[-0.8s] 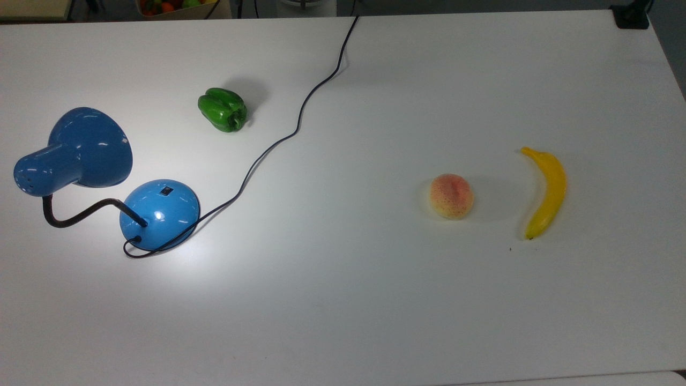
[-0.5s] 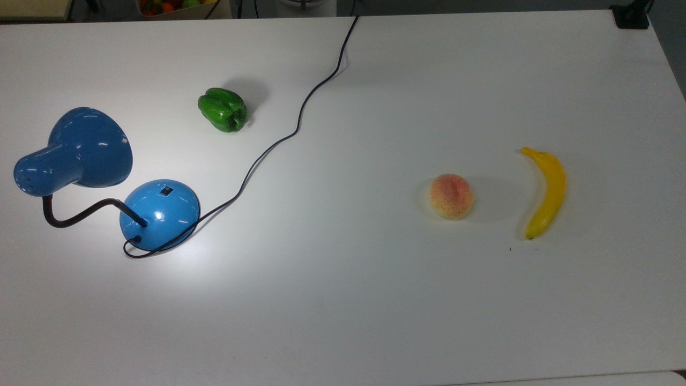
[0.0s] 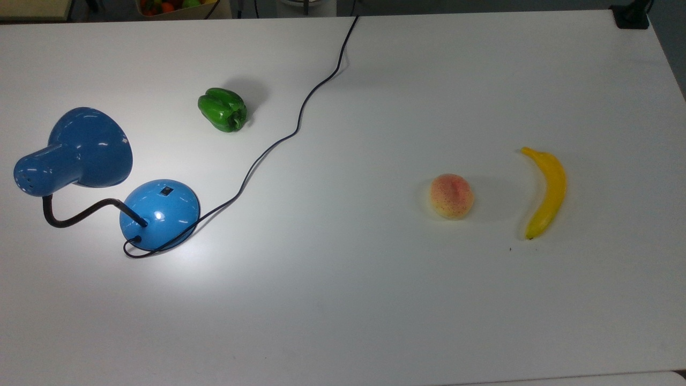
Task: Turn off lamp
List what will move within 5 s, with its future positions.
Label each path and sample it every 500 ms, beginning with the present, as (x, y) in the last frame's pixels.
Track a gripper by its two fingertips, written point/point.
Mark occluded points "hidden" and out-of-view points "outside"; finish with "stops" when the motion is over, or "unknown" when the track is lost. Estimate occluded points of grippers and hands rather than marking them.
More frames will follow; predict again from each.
gripper: (243, 4)/(302, 9) (245, 7)/(303, 12) (263, 15)/(287, 17) (273, 17)/(274, 17) (271, 29)/(272, 29) (246, 79)/(247, 79) (210, 113)/(210, 113) (193, 154)/(193, 155) (178, 178)/(179, 178) (169, 188)/(170, 189) (164, 191)/(165, 191)

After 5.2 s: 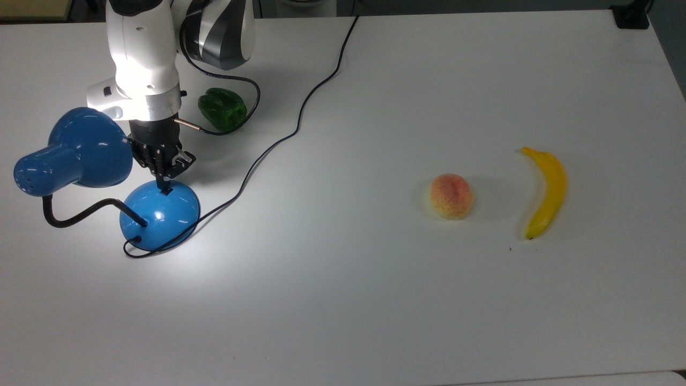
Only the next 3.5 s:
gripper: (165, 191)/(165, 191) (167, 191)/(167, 191) (181, 179)/(182, 179) (213, 146)/(214, 146) (274, 82)/(274, 82) (299, 26)/(299, 26) (261, 17)/(299, 19) (242, 2)/(301, 6)

